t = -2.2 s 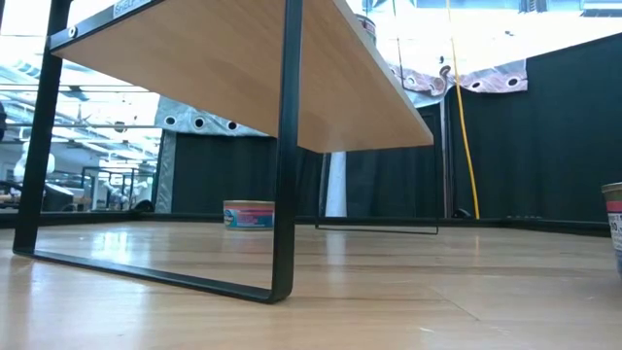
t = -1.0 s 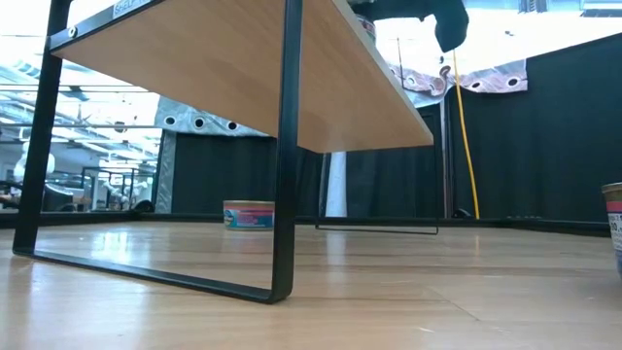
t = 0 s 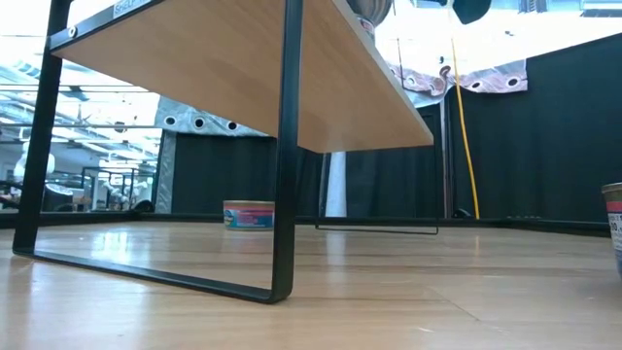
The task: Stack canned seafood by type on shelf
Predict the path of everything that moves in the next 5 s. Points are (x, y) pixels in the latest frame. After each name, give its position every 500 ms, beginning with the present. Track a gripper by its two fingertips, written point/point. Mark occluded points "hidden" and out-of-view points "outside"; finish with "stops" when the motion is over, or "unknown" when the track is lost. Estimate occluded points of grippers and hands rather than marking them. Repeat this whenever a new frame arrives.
green-label seafood can: (368, 4) (363, 6) (357, 7) (352, 11) stops

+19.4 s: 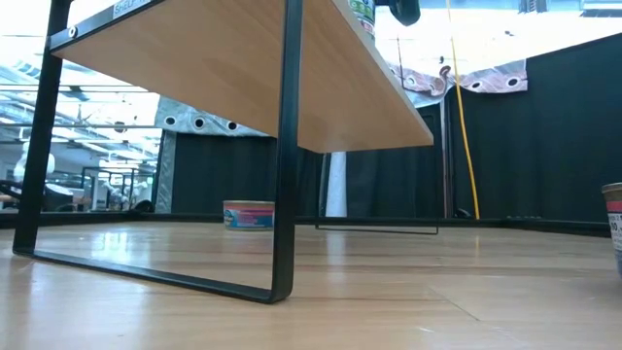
yellow-label silver can: hidden hidden (242, 175) (242, 177) (241, 178) (242, 178) (242, 178) (242, 178) (243, 178) (243, 178) (227, 131)
pink and blue can: (250, 215) (248, 215) (247, 215) (240, 215) stops
left gripper: outside outside outside outside outside (235, 127)/(214, 131) (240, 120)/(217, 130) (243, 127)/(221, 137) (242, 149)/(222, 152) (242, 170)/(224, 167) (235, 125)/(214, 126)

